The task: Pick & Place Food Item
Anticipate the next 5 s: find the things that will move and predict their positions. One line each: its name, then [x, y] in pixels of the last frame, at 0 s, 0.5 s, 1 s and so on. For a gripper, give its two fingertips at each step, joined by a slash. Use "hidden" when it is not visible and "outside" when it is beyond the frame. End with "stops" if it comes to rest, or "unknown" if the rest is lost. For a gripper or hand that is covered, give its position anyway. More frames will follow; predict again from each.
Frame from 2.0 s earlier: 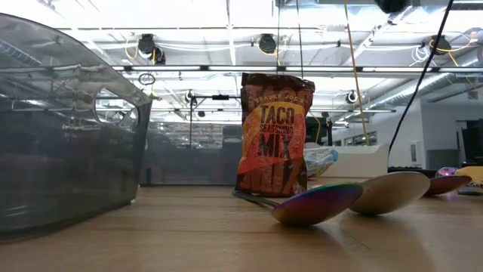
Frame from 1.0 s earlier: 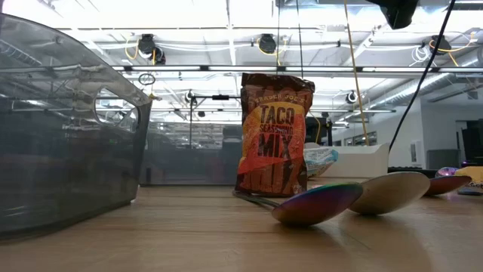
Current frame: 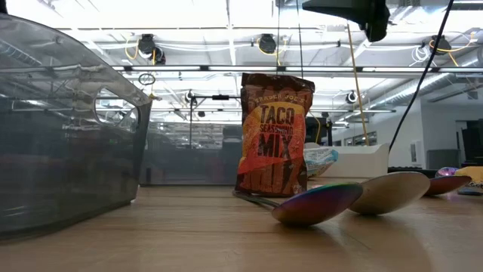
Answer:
robot's left gripper: outside outside outside outside outside outside outside outside outside outside [17, 30]/outside
robot's right gripper: outside/[302, 8] outside/[301, 15] stops

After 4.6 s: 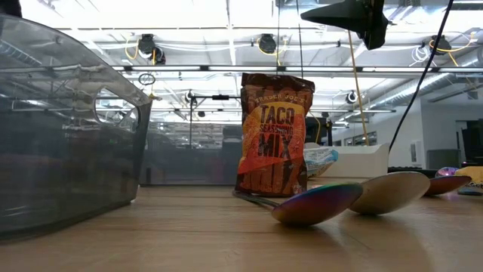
yellow ramen noodle packet: [311, 160] [311, 160] [311, 160] [311, 160] [311, 160] [311, 160] [311, 160] [311, 160] [311, 160] [313, 161] [315, 142]
robot's left gripper: outside [40, 21]/outside outside outside outside [209, 10]/outside [202, 23]/[206, 5] [204, 23]/[209, 7] stops
robot's right gripper: outside/[301, 17] outside/[301, 17] outside/[301, 17] outside/[302, 4] [303, 35]/[316, 60] [304, 112]/[323, 126] [325, 129]/[351, 141] [331, 153]/[353, 168] [329, 153]/[343, 165] [335, 158]/[335, 158] [312, 132]/[312, 132]

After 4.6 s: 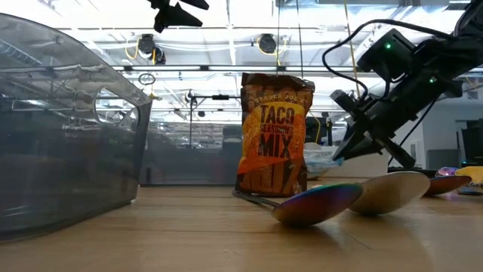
yellow ramen noodle packet: [313, 161] [315, 138] [318, 114] [323, 82] [327, 80] [319, 68] [326, 48] [338, 48] [324, 28] [317, 23] [290, 15]
robot's left gripper: [203, 24]/[209, 8] [203, 24]/[209, 8] [204, 23]/[209, 6] [205, 20]/[209, 1] [209, 6]/outside outside [255, 29]/[248, 1] [258, 31]/[252, 5] [262, 16]/outside [267, 5]/outside outside
robot's right gripper: [333, 156]/[333, 157] [309, 126]/[309, 126] [306, 75]/[306, 75] [312, 48]/[312, 48] [319, 41]/[319, 41] [327, 24]/[327, 24] outside outside outside outside outside

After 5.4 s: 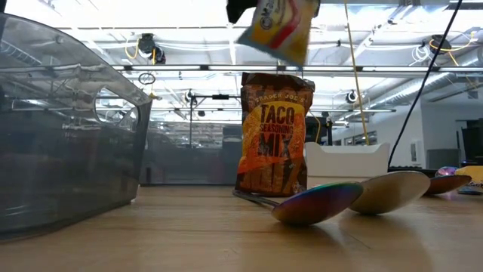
yellow ramen noodle packet: [281, 22] [273, 21] [270, 16] [267, 7] [262, 11] [262, 21] [262, 22] [262, 22] [267, 25] [283, 33] [266, 25]
robot's left gripper: [274, 0]/outside [272, 10]/outside outside outside outside [265, 5]/[265, 5] [265, 7]/[265, 6] [265, 6]/[265, 6] [264, 4]/outside [253, 5]/outside outside
robot's right gripper: outside outside outside outside outside outside/[289, 3] outside/[294, 11] [297, 3]/[297, 3] [295, 4]/[295, 4] [291, 0]/[291, 0] outside

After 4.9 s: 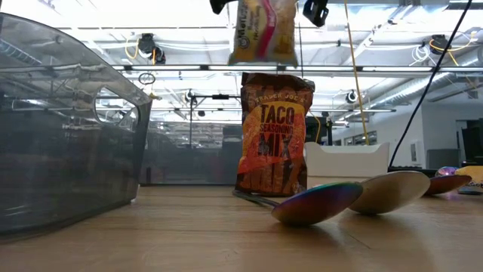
yellow ramen noodle packet: [265, 24] [271, 26] [281, 27] [280, 28] [278, 24] [275, 23] [273, 24] [244, 18] [210, 8] [196, 10] [201, 31]
robot's left gripper: outside [259, 3]/outside [264, 6]/outside [270, 7]/outside [264, 7]/outside outside outside outside outside outside outside
robot's right gripper: outside outside outside outside outside outside outside outside/[274, 7] [272, 10]/[277, 23] [291, 30]/[296, 37] [318, 28]/[320, 39]

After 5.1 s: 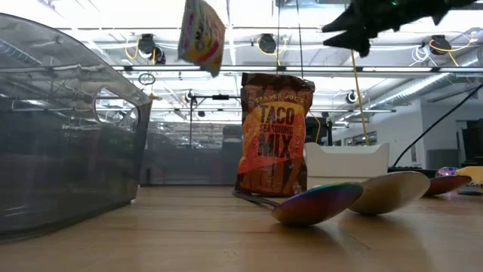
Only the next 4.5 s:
yellow ramen noodle packet: [202, 36] [229, 34] [255, 33] [281, 32] [281, 27] [281, 29] [287, 28] [281, 24] [287, 28] [292, 32]
robot's left gripper: [198, 5]/[198, 5] [190, 27]/[190, 27] [223, 45]/[223, 45] [269, 2]/[270, 2] outside outside outside outside outside [275, 1]/outside
robot's right gripper: [324, 31]/[325, 43] [334, 39]/[335, 53] [334, 37]/[332, 51] [334, 0]/[322, 20] outside/[300, 16] outside/[299, 4] outside stops

